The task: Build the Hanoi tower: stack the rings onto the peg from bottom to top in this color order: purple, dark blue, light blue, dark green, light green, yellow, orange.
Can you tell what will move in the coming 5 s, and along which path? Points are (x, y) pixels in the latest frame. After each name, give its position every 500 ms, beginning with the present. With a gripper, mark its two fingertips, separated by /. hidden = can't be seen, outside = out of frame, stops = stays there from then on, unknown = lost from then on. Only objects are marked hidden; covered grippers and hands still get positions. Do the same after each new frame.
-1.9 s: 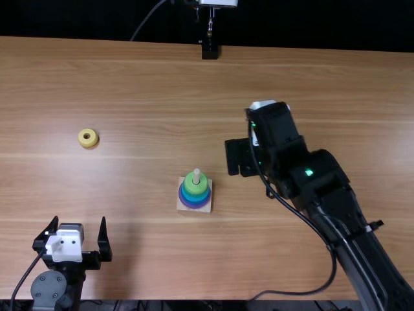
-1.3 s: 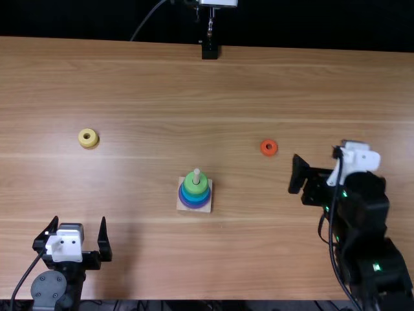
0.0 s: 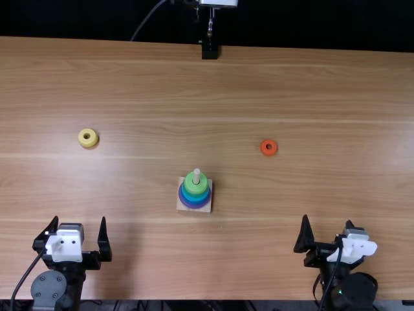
robot's left gripper: (57, 218)/(102, 218) (57, 218)/(102, 218) (57, 218)/(102, 218) (57, 218)/(102, 218) (62, 223)/(106, 224) (39, 190)/(88, 189) (46, 147)/(91, 145) (59, 141)/(100, 140) (65, 135)/(103, 133) (68, 132)/(105, 131) (70, 133)/(103, 132)

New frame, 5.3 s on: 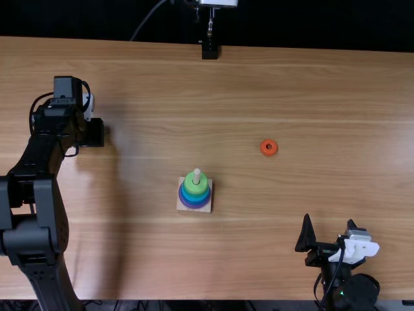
robot's left gripper: (76, 133)/(95, 132) (75, 134)/(95, 133) (88, 139)/(109, 140) (103, 140)/(126, 143) (133, 144)/(155, 152) (160, 155)/(182, 164) (179, 159)/(201, 169) (187, 161)/(208, 171) stops

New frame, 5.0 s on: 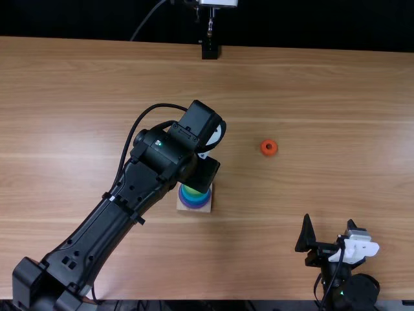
robot's left gripper: (188, 163)/(211, 173) (180, 159)/(214, 174) (135, 117)/(178, 126) (56, 140)/(103, 137) (49, 202)/(95, 198) (58, 216)/(101, 214) (59, 215)/(103, 213) (62, 216)/(106, 216) (64, 216)/(108, 219) stops

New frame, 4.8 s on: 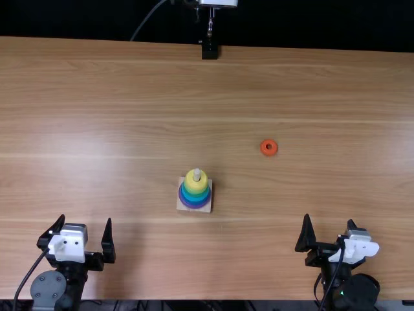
robot's right gripper: (308, 215)/(350, 220) (309, 215)/(351, 220) (333, 186)/(383, 191) (278, 161)/(321, 157) (260, 150)/(298, 147) (253, 142)/(289, 140) (250, 147)/(285, 145) (251, 144)/(281, 143) (258, 144)/(274, 143) (267, 160)/(284, 159) (243, 158)/(262, 153)

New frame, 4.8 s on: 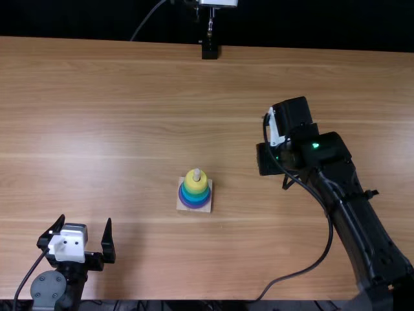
robot's right gripper: (258, 157)/(276, 154) (218, 167)/(237, 159) (193, 177)/(212, 168) (182, 174)/(201, 166) (181, 170)/(200, 162) (181, 171)/(200, 162) (181, 171)/(200, 163) (189, 170)/(207, 162) (189, 170)/(207, 162) (188, 175)/(206, 167) (181, 177)/(211, 165)

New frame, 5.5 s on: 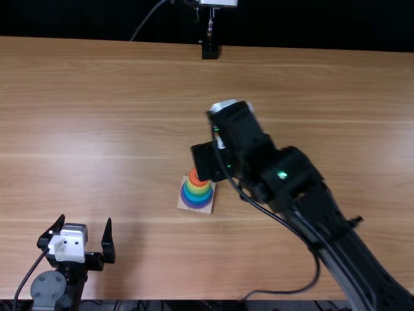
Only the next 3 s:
robot's right gripper: (196, 150)/(236, 138) (297, 125)/(343, 130) (321, 188)/(369, 191) (308, 216)/(352, 219) (306, 216)/(349, 218) stops

